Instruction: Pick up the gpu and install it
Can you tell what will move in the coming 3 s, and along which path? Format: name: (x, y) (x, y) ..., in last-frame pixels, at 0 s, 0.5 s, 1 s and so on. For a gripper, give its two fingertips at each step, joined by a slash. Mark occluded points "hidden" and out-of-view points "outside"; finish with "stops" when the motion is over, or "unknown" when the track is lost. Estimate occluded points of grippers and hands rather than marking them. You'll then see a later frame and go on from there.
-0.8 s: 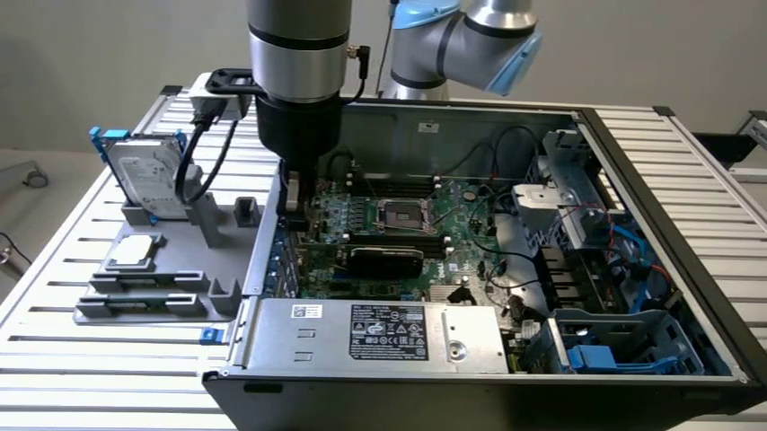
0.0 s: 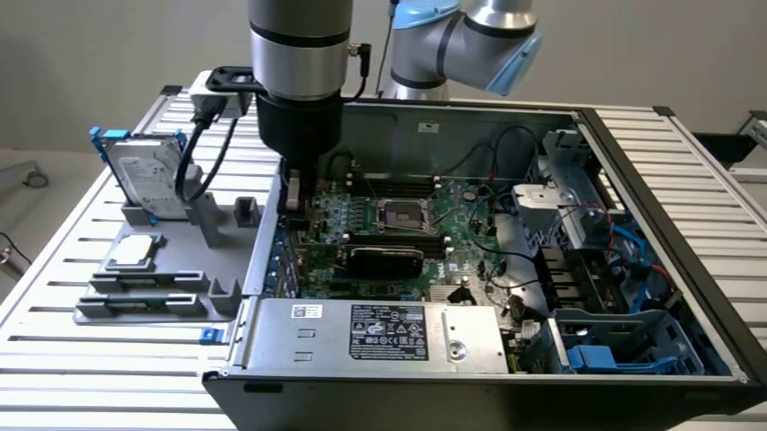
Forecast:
gripper: (300, 226)/(300, 226) (306, 226)/(306, 226) (317, 226)/(317, 226) (329, 226)/(329, 226) (340, 221)/(340, 222) (350, 217)/(350, 217) (358, 210)/(358, 211)

